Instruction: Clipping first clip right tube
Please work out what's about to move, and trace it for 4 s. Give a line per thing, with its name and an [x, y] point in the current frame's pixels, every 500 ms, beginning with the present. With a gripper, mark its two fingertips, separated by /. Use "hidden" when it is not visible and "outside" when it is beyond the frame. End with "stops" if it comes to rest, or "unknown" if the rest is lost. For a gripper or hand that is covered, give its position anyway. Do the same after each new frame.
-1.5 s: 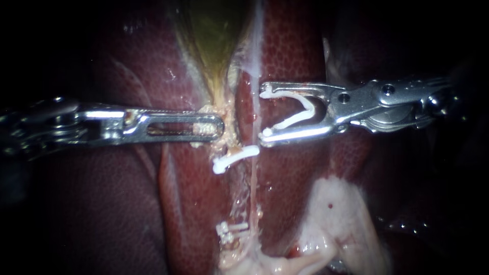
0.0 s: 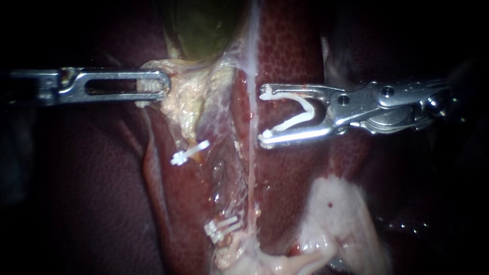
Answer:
white V-shaped surgical clip: [289, 113] [290, 125] [283, 167] [275, 186] [265, 195] [252, 201] [245, 200] [241, 194] [241, 192]
right gripper: [261, 90]/[261, 143] [263, 102]/[263, 154] [259, 148]/[261, 193] [253, 169]/[255, 210] [244, 179]/[244, 219] [232, 187]/[233, 220] [225, 197]/[226, 211] [219, 194]/[221, 203] [218, 192]/[220, 201]

